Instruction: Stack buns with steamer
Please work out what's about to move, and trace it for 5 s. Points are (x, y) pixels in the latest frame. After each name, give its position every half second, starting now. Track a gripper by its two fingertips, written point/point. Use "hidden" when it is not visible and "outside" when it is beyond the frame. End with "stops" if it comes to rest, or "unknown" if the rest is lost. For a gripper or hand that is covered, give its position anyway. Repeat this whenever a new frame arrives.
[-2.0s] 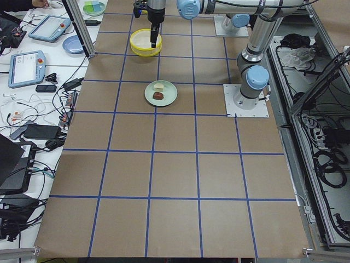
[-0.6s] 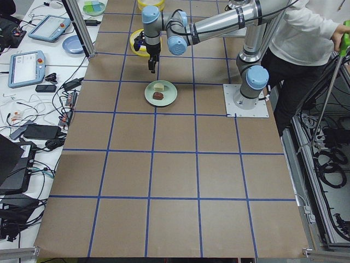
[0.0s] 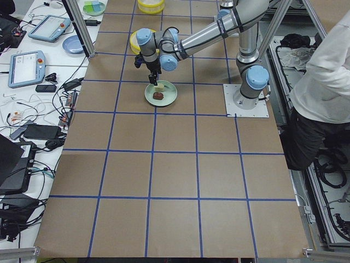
white bun: (159, 87) (155, 81) (151, 76) (147, 71) (145, 56) (143, 43) (146, 39) hidden (143, 43) hidden hidden
yellow steamer tier: (151, 5) (151, 5) (151, 5) (151, 5) (151, 5) (151, 5) (153, 4) (153, 1) (148, 2) (146, 6) (144, 11)
robot's left gripper: (156, 85)/(160, 74) (159, 91)/(163, 81) (160, 91)/(162, 86) (150, 76)/(150, 75) (144, 56)/(144, 55) (148, 42)/(148, 41) (149, 41)/(149, 40) (150, 46)/(149, 36) (149, 46)/(148, 34) (142, 48)/(142, 36) (139, 66)/(142, 55)
robot's right gripper: outside outside outside outside outside outside outside outside outside outside (147, 2)/(147, 2)

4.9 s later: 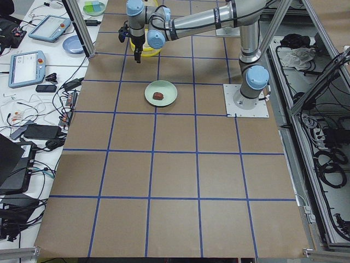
brown bun: (158, 96) (158, 96) (158, 96) (158, 95) (157, 94) (155, 92) (147, 86) (145, 79) (143, 73) (144, 59) (145, 43)
yellow steamer tier: (144, 10) (144, 18) (144, 26) (144, 31) (144, 32) (144, 34) stops
robot's left gripper: (139, 62)/(141, 51) (143, 85)/(148, 74) (150, 95)/(155, 83) (154, 100)/(159, 88) (157, 100)/(159, 91) (153, 95)/(154, 93) (146, 90)/(146, 88) (144, 84)/(144, 83) (143, 78)/(142, 77) (140, 62)/(140, 61) (141, 40)/(141, 39)
robot's right gripper: (147, 1)/(147, 0) (147, 8)/(147, 8) (150, 17)/(150, 17) (152, 23)/(153, 22) (152, 24)/(152, 23) (152, 25)/(153, 24) (152, 26)/(153, 25) (153, 26)/(154, 25) (153, 26)/(154, 26) (150, 26)/(154, 21) (152, 11)/(157, 4)

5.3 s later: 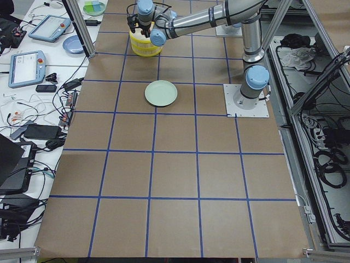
robot's left gripper: (144, 35)/(144, 33) (149, 38)/(146, 29) (148, 38)/(144, 25) (141, 45)/(140, 32) (143, 59)/(145, 47) (156, 54)/(158, 43) (159, 51)/(162, 40) stops

